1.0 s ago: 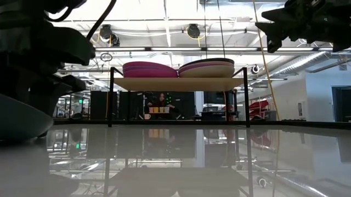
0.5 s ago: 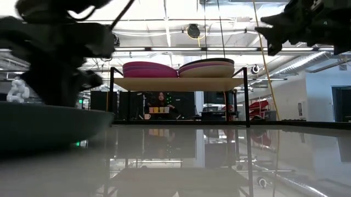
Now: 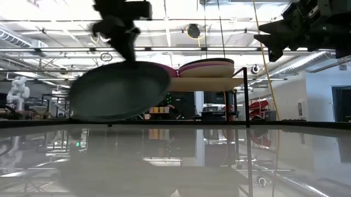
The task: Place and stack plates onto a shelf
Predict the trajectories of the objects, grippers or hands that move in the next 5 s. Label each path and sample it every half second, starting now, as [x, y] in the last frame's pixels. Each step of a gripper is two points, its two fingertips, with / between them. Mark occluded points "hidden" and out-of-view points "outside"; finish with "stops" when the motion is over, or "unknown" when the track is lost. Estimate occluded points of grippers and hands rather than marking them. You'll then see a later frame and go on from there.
dark green plate: [120, 91] [160, 51] [156, 58] [152, 65] stops
robot's left gripper: [134, 70]/[133, 70] [152, 41]/[152, 41] [136, 49]/[137, 49] [140, 62]/[141, 62] [132, 63]/[135, 62] [131, 14]/[133, 11] outside [114, 21]/[115, 16] [110, 26]/[109, 21] [100, 33]/[97, 27] [100, 38]/[97, 33]
robot's right gripper: [258, 29]/[253, 36] [257, 42]/[253, 49] [257, 35]/[253, 42] [258, 35]/[253, 42] [258, 35]/[253, 42] [268, 24]/[261, 31] [256, 52]/[256, 57] [258, 48]/[258, 52] [264, 43]/[263, 48] [265, 47]/[263, 53] [264, 59]/[263, 64]

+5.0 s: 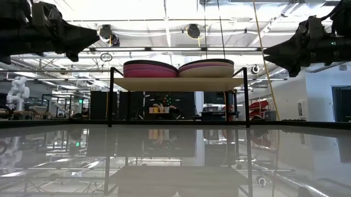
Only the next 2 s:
robot's left gripper: [100, 38]/[97, 33] [101, 52]/[99, 48] [100, 57]/[98, 52] [100, 50]/[97, 45] [100, 54]/[97, 50]

